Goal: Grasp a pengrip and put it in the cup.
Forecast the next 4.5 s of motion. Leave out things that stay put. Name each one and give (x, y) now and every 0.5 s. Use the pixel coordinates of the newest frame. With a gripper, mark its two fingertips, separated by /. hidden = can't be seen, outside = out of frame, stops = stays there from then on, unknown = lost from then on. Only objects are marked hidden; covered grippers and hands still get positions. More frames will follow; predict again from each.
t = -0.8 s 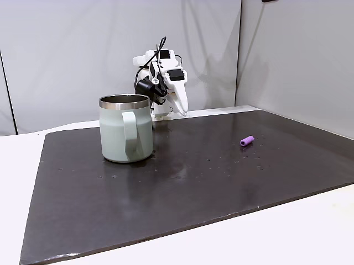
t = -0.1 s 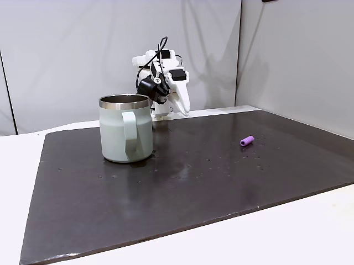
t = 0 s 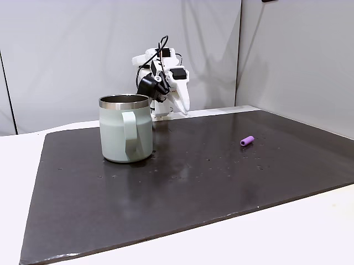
purple pen grip: (247, 141) (247, 141) (247, 141) (247, 141) (247, 141) (245, 141) (220, 111) (189, 73) hidden hidden
white robot gripper: (188, 110)/(186, 114) (200, 81)/(194, 88) (226, 104)/(214, 104) (240, 126)/(226, 121) (253, 140)/(237, 134) (250, 144)/(241, 139) (222, 113)/(218, 110) (190, 75)/(188, 73) (161, 72)/(160, 69) (132, 78)/(133, 73)

